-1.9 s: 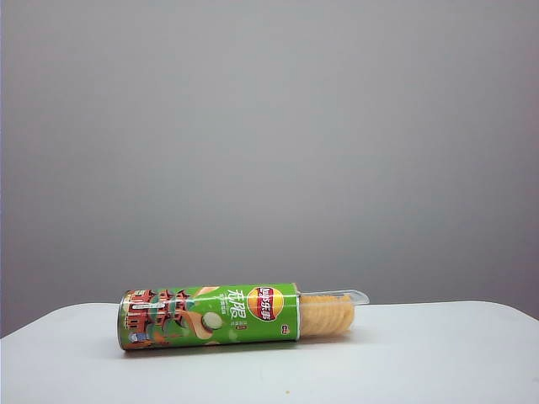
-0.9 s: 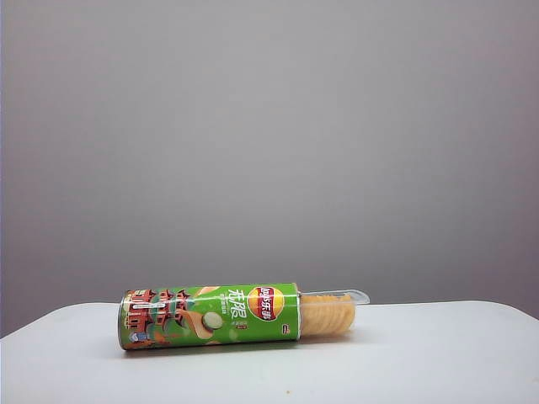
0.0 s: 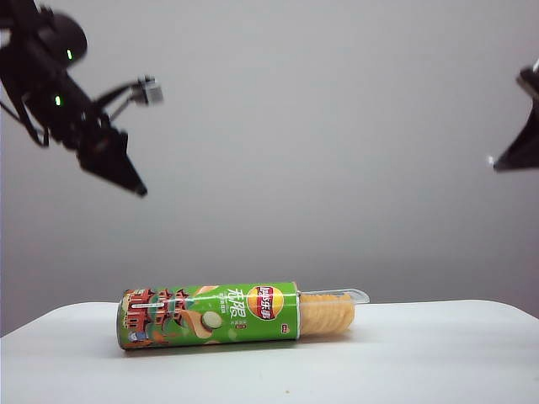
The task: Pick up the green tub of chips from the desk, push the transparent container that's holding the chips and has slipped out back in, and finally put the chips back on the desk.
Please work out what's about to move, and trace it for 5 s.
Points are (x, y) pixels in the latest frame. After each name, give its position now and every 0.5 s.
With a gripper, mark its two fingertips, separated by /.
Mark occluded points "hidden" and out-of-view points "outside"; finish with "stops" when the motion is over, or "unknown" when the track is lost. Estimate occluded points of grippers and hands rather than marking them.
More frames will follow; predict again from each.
green Lay's chip tub: (209, 316) (209, 316) (209, 316) (218, 313) (242, 254) (257, 222) (261, 218) (268, 214) (286, 209) (270, 216) (237, 281)
transparent tray of chips: (275, 315) (275, 315) (275, 315) (285, 311) (312, 249) (330, 215) (330, 210) (312, 208) (291, 209) (274, 216) (240, 281)
robot's left gripper: (138, 187)/(144, 195) (176, 269)/(174, 294) (168, 321)/(163, 351) (176, 322)/(174, 343) (209, 244)/(207, 264) (215, 233)/(215, 251) (217, 232)/(217, 250) (227, 230)/(228, 246) (247, 225)/(250, 241) (231, 226)/(234, 244) (187, 315)/(186, 332)
robot's right gripper: (494, 166)/(495, 167) (467, 209)/(468, 210) (467, 206)/(468, 207) (468, 208)/(469, 209) (448, 174)/(456, 199) (409, 161)/(413, 187) (402, 179)/(403, 182) (373, 179)/(374, 182) (347, 179)/(348, 181) (377, 173)/(384, 199) (411, 175)/(417, 200)

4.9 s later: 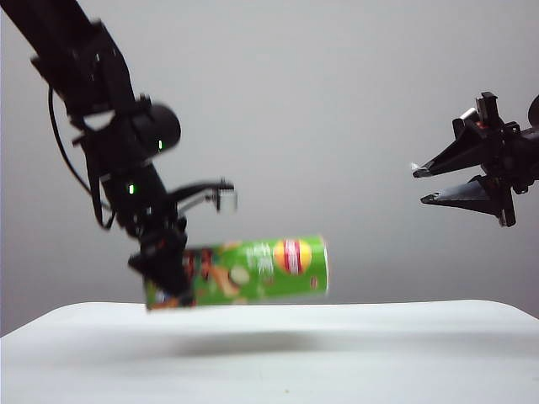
green Lay's chip tub: (237, 273) (237, 303) (238, 324) stops
transparent tray of chips: (240, 273) (241, 303) (241, 324) stops
robot's left gripper: (191, 286)/(191, 303) (189, 333)/(188, 355) (188, 315)/(193, 343) (125, 193)/(135, 218) (39, 49)/(60, 59) outside outside outside outside outside outside
robot's right gripper: (412, 175)/(418, 200) (410, 175)/(416, 201) (410, 176)/(417, 201) (422, 189)/(423, 192) (452, 122)/(453, 123) (516, 57)/(518, 58) outside outside outside outside outside

